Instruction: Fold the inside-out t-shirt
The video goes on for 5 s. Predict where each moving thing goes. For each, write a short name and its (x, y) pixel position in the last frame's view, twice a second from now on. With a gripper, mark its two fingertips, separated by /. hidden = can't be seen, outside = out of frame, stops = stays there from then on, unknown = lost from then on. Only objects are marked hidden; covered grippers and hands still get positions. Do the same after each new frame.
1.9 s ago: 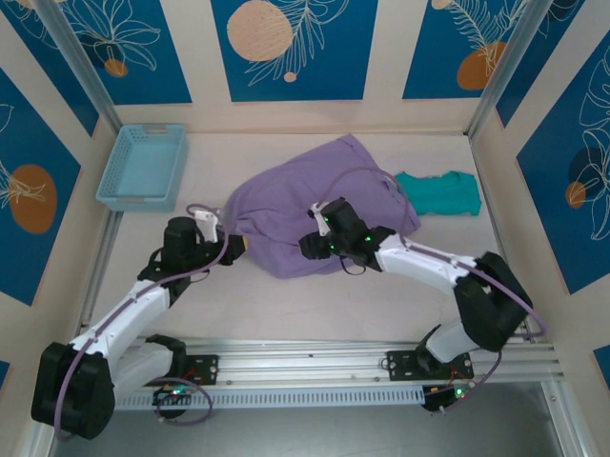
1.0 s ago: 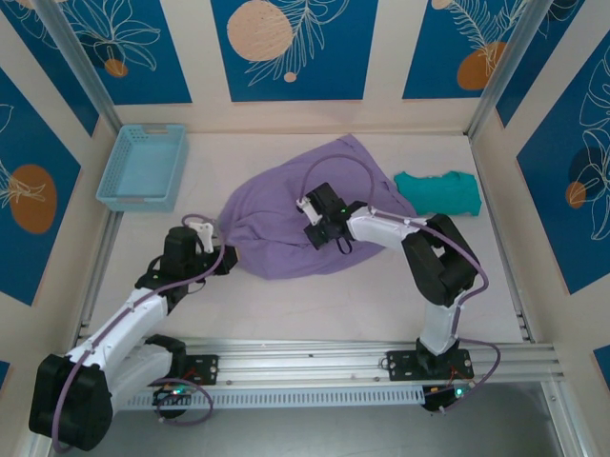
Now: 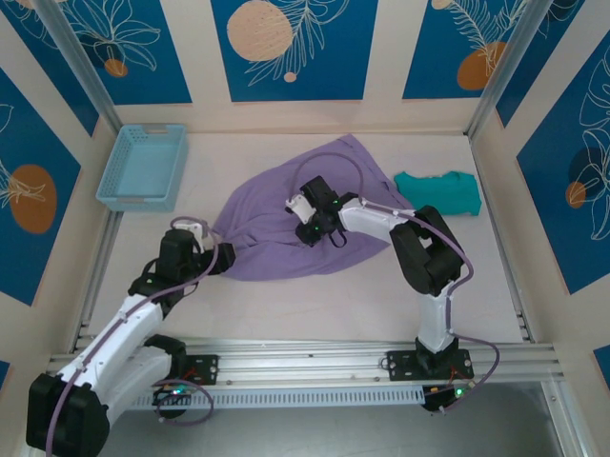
robot's left gripper: (209, 252)/(230, 249) (237, 223)/(257, 228) (272, 218)/(288, 231) (285, 225)/(285, 225) (284, 215)/(284, 215) (282, 215)/(282, 215) (291, 214)/(291, 214) (291, 214)/(291, 214) (284, 208)/(284, 208) (270, 203)/(270, 203) (243, 205)/(257, 205)
robot's right gripper: (302, 235)/(304, 232) (307, 215)/(308, 214) (312, 216)/(312, 216) (321, 211)/(322, 211) (294, 241)/(305, 230) (290, 233)/(297, 229) (308, 232)/(314, 227) (288, 240)/(296, 233) (287, 230)/(288, 229) (290, 220)/(290, 220) (280, 217)/(280, 217)

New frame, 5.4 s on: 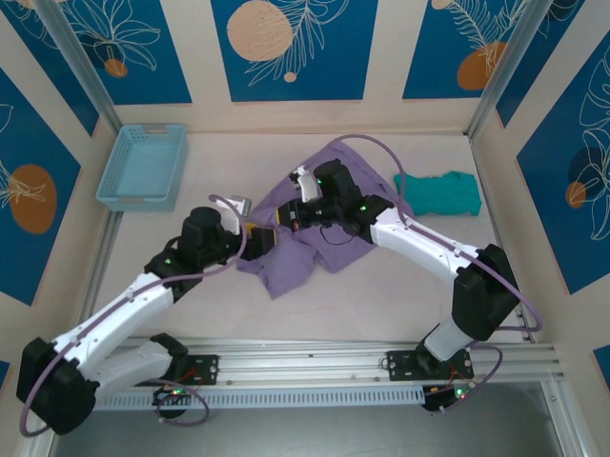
robot's left gripper: (256, 227)/(273, 231) (282, 222)/(282, 222) (274, 232)/(274, 232) (271, 235)/(271, 235) (254, 242)/(269, 248) (284, 224)/(294, 233) (292, 236)/(298, 240) (294, 218)/(294, 218) (293, 219)/(293, 219) (277, 209)/(277, 209) (255, 214)/(261, 212)
robot's right gripper: (277, 215)/(277, 215) (281, 212)/(283, 212) (295, 224)/(309, 216) (290, 224)/(291, 223) (304, 208)/(304, 208) (304, 217)/(305, 217) (306, 217)/(307, 217) (313, 212)/(318, 210) (310, 240)/(321, 233) (309, 235)/(309, 235) (301, 233)/(302, 233)

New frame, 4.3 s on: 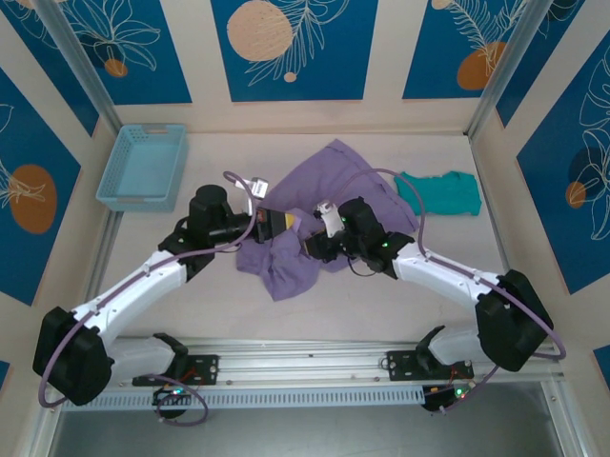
robot's left gripper: (292, 217)/(292, 217) (262, 205)/(264, 204) (257, 222)/(267, 224) (283, 229)/(292, 234) (291, 230)/(296, 233) (291, 224)/(291, 224) (300, 218)/(300, 218) (302, 220)/(302, 220) (295, 212)/(295, 212) (280, 217)/(286, 220) (296, 224)/(301, 230)
robot's right gripper: (306, 242)/(311, 239) (303, 233)/(303, 232) (302, 233)/(302, 233) (301, 231)/(302, 231) (302, 231)/(302, 231) (309, 225)/(310, 225) (318, 223)/(329, 219) (297, 246)/(306, 238) (300, 236)/(300, 235) (306, 233)/(306, 233) (307, 233)/(307, 232)

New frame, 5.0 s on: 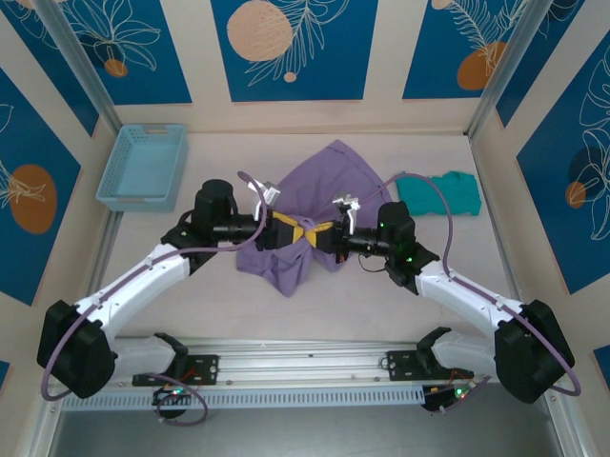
robot's left gripper: (296, 225)/(301, 230) (301, 221)/(305, 225) (303, 224)/(303, 224) (305, 218)/(305, 218) (310, 221)/(310, 221) (280, 247)/(292, 250) (291, 258)/(304, 261) (298, 250)/(298, 250) (289, 233)/(289, 233) (283, 235)/(283, 235) (283, 237)/(283, 237)
robot's right gripper: (307, 233)/(307, 232) (307, 233)/(307, 233) (309, 231)/(310, 230) (306, 243)/(317, 234) (307, 236)/(307, 236) (325, 255)/(326, 254) (327, 259)/(328, 259) (329, 262)/(332, 261) (339, 260)/(349, 251) (324, 249)/(336, 238) (305, 272)/(316, 260)

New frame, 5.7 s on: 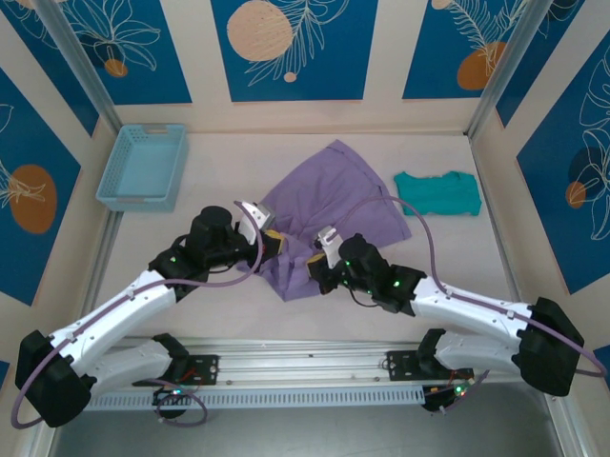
purple t-shirt: (320, 221) (322, 222) (326, 228) (326, 228) (326, 228) (321, 220) (305, 220) (304, 238) (304, 242) (306, 245) (311, 248)
robot's left gripper: (282, 238)/(282, 238) (296, 248)/(296, 248) (344, 289)/(349, 298) (233, 233)/(252, 230) (237, 258)/(252, 254) (248, 249)/(249, 249) (240, 186)/(240, 186) (287, 276)/(293, 281) (250, 249)/(262, 251) (264, 261)/(276, 264) (294, 258)/(307, 264)
robot's right gripper: (309, 262)/(309, 262) (350, 241)/(351, 241) (390, 245)/(392, 246) (308, 224)/(327, 219) (286, 210)/(306, 204) (297, 198)/(297, 198) (344, 156)/(346, 155) (343, 246)/(358, 243) (301, 244)/(316, 237) (317, 237)/(318, 237) (347, 245)/(347, 245)

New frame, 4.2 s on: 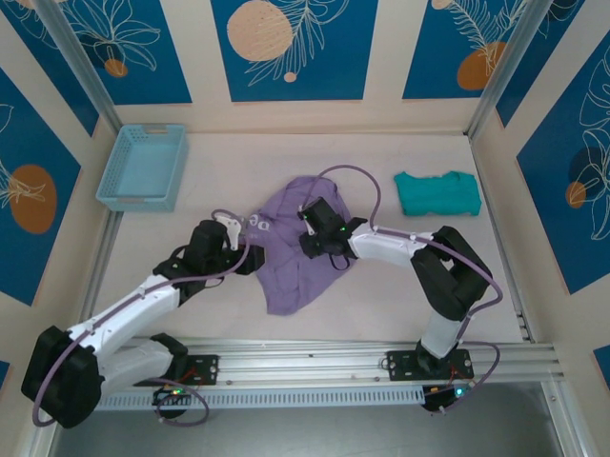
purple t-shirt: (303, 243) (308, 246) (313, 249) (317, 249) (321, 249) (319, 250) (313, 250) stops
robot's left gripper: (252, 252)/(264, 253) (277, 259)/(289, 264) (302, 259)/(307, 261) (300, 242)/(305, 245) (316, 265)/(316, 265) (284, 217)/(284, 217) (278, 232)/(278, 232) (279, 235)/(279, 235) (263, 241)/(268, 242) (278, 244)/(293, 255) (301, 244)/(306, 248)
robot's right gripper: (306, 243)/(313, 240) (329, 239)/(329, 239) (353, 250)/(353, 250) (353, 245)/(354, 245) (352, 246)/(353, 246) (361, 235)/(362, 235) (351, 262)/(364, 260) (320, 260)/(337, 248) (317, 234)/(318, 233) (315, 234)/(316, 234) (322, 232)/(323, 232)

